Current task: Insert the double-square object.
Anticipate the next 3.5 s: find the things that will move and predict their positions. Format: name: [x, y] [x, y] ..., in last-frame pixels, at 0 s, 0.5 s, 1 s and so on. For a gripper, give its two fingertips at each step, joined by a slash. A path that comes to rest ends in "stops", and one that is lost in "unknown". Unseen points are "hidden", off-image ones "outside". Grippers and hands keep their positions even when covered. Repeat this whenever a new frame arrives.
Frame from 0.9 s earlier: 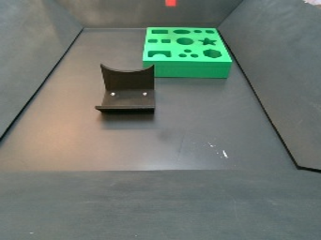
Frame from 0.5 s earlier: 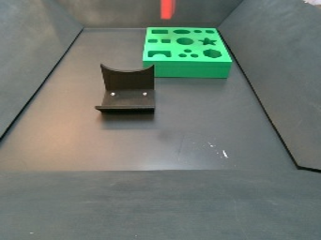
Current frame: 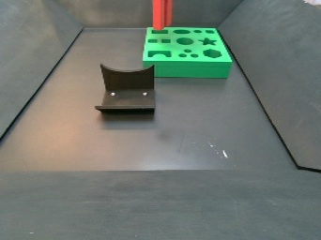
red double-square peg: [162, 6] [161, 8] [161, 9] [162, 12] [162, 13] [161, 16] [160, 21] [159, 27]
robot gripper: outside outside outside outside outside [167, 4]/[166, 2] [167, 11]/[166, 8] [166, 17]/[165, 14]

